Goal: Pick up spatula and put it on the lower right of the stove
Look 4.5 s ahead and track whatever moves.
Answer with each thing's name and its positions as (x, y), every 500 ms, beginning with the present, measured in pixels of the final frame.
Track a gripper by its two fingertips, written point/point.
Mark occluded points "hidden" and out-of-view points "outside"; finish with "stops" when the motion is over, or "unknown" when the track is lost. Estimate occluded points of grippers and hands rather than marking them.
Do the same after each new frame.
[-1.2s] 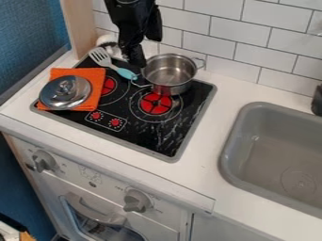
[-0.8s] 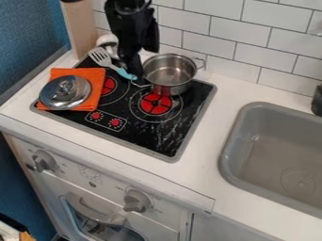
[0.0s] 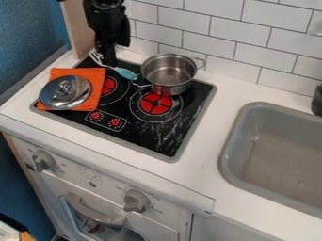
white slotted spatula with teal handle: (112, 64) (112, 65) (110, 66) (107, 63) (97, 42) (106, 47) (126, 70) (125, 106) (127, 122) (128, 125)
black robot gripper: (110, 67)/(112, 57) (115, 82)/(121, 69) (118, 81)/(122, 70) (118, 77)/(122, 68) (108, 57)/(114, 52) (114, 65)/(121, 61) (130, 92)/(138, 87) (129, 134)/(137, 126) (130, 145)/(140, 133) (132, 146)/(148, 131)

